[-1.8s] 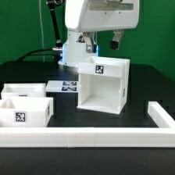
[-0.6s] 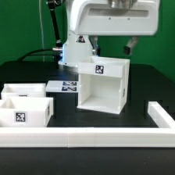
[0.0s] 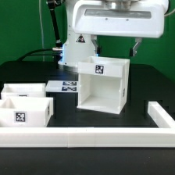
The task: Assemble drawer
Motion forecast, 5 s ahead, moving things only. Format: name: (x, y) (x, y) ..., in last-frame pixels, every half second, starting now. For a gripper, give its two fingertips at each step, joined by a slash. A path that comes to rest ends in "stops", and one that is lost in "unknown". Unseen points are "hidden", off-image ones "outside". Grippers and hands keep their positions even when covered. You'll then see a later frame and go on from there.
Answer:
white drawer housing: (103, 85) (103, 85) (103, 85) (103, 85) (103, 85) (103, 84) (106, 91) (110, 96) (113, 96) (116, 97) (120, 97)
gripper: (101, 53)/(129, 55) (113, 57)/(137, 60) (115, 65)/(139, 67) (115, 68)/(138, 70) (124, 69)/(128, 69) (125, 69)/(127, 69) (129, 74)/(131, 74) (137, 78)/(139, 78) (138, 78)/(140, 78) (134, 82)/(136, 82) (137, 81)/(138, 81)

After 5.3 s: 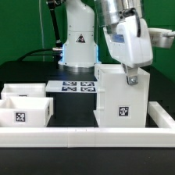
white drawer housing: (122, 97) (135, 101) (139, 103) stops
gripper: (132, 82)/(132, 83) (144, 87)/(145, 88) (152, 89)/(153, 89) (149, 88)/(156, 91) (143, 81)/(159, 87) (128, 59)/(151, 59) (107, 59)/(135, 59) (84, 61)/(114, 61) (64, 70)/(95, 69) (37, 82)/(68, 81) (34, 87)/(65, 88)

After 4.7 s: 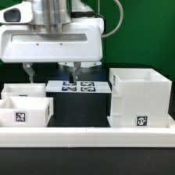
white drawer with knob: (24, 113) (24, 113) (24, 113) (24, 113) (27, 109) (31, 105) (35, 99) (39, 100) (41, 101) (53, 104) (61, 107)
gripper: (37, 82)/(68, 82) (32, 94)/(61, 96) (30, 108)/(59, 110) (31, 112)/(58, 114) (44, 113)/(49, 113) (47, 113)/(49, 113) (58, 100)/(60, 100) (57, 100)/(59, 100) (54, 99)/(55, 98) (55, 99)/(56, 99) (54, 100)/(54, 99)

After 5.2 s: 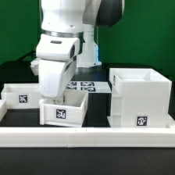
white drawer with knob: (65, 108) (69, 111) (87, 115) (87, 115) (87, 114) (90, 116) (97, 117) (98, 117) (100, 117) (102, 116) (101, 117)
gripper: (59, 102)/(60, 101) (64, 105)/(64, 104) (79, 109)/(80, 108) (79, 110)/(79, 109) (79, 111)/(79, 110) (84, 112)/(84, 111) (85, 112)/(86, 111) (86, 112)/(86, 111) (87, 113)/(87, 112) (89, 113)/(89, 112) (89, 113)/(89, 112)

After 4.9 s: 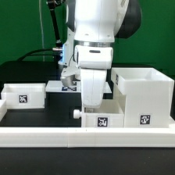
white drawer with knob: (101, 116) (101, 118) (101, 117) (101, 116) (101, 116) (100, 116) (100, 116) (101, 117) (105, 118) (107, 119) (107, 119)
gripper: (89, 113)/(88, 112) (87, 113)/(87, 113) (88, 113)/(88, 113) (87, 113)/(87, 113) (86, 113)/(86, 112) (84, 113)/(83, 112) (83, 113)/(82, 112) (86, 113)/(86, 112) (90, 113)/(90, 113) (93, 115)/(93, 115) (95, 117)/(94, 112)

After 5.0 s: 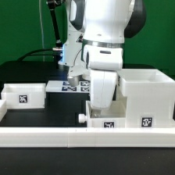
white drawer with knob: (107, 119) (107, 119) (107, 119) (107, 119) (108, 119) (109, 118) (111, 118) (112, 118) (114, 119) (119, 119) (125, 119)
gripper: (95, 117)/(94, 112) (87, 102)/(86, 92) (72, 101)/(72, 90) (62, 112)/(60, 100) (68, 121)/(66, 107) (78, 121)/(77, 107) (81, 122)/(79, 108) (87, 122)/(87, 108) (88, 124)/(86, 110) (93, 124)/(92, 110) (100, 126)/(96, 111)

